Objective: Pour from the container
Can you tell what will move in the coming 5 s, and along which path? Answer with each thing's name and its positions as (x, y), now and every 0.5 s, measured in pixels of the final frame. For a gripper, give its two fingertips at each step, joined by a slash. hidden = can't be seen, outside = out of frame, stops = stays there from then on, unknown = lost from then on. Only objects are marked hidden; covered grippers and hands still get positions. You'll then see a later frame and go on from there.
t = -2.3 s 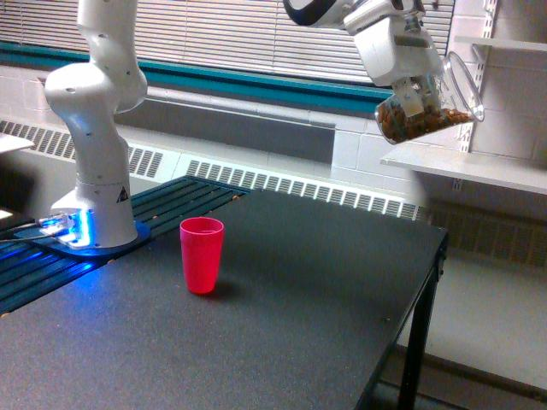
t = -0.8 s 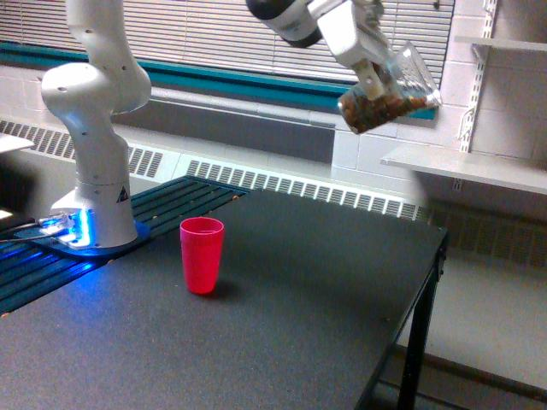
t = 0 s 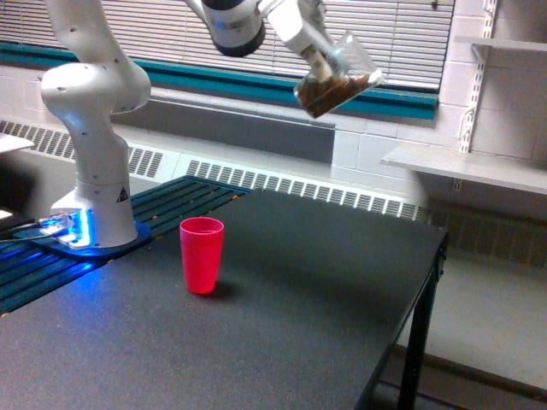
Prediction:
clear plastic container: (338, 76) (302, 132) (297, 127) (284, 132) (266, 137) (252, 140) (237, 143) (227, 142) (217, 149) (207, 145) (203, 149)
pile of brown almonds: (329, 94) (292, 149) (289, 144) (274, 148) (257, 153) (244, 155) (230, 156) (220, 155) (212, 161) (209, 159) (206, 163)
single dark almond: hidden hidden hidden hidden hidden hidden (259, 164) (248, 163) (237, 172) (230, 173) (232, 216)
gripper: (336, 88)/(338, 89) (301, 143)/(303, 143) (294, 139)/(296, 140) (283, 141)/(285, 142) (263, 149)/(266, 149) (251, 150)/(253, 150) (235, 153)/(237, 153) (225, 150)/(227, 150) (215, 157)/(218, 157) (203, 153)/(207, 153) (205, 154)/(209, 154)

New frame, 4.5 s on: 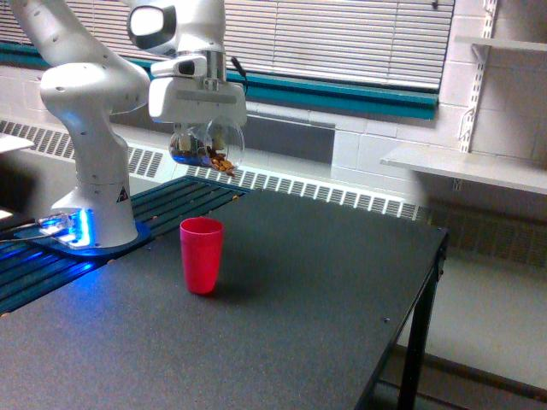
clear plastic container: (207, 145) (203, 149) (200, 154) (197, 154) (195, 153) (197, 156) (194, 159) (191, 162) (191, 166) (191, 170) (191, 174)
pile of brown almonds: (209, 159) (206, 163) (204, 167) (202, 167) (202, 167) (204, 169) (201, 174) (198, 180) (199, 185) (197, 189) (196, 193)
single dark almond: (230, 173) (232, 216) (235, 258) (235, 266) stops
single light brown almond: hidden hidden (214, 181) (193, 260) (126, 286) (108, 289) stops
gripper: (203, 153)/(207, 153) (205, 154)/(209, 154) (199, 159)/(202, 159) (192, 159)/(196, 159) (191, 159)/(195, 159) (194, 160)/(197, 160) (190, 166)/(193, 166) (187, 169)/(190, 169) (186, 172)/(190, 172) (186, 174)/(190, 174) (187, 178)/(190, 178)

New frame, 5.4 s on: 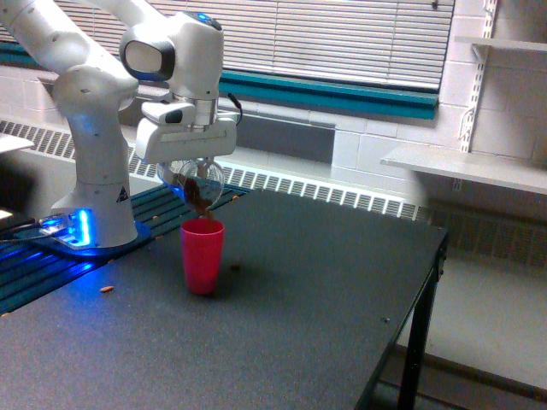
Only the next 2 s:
clear plastic container: (191, 177) (183, 184) (179, 184) stops
pile of brown almonds: (195, 196) (188, 207) (185, 211) (188, 219) hidden
gripper: (186, 182)/(190, 181) (178, 187)/(181, 187) (174, 186)/(177, 186) stops

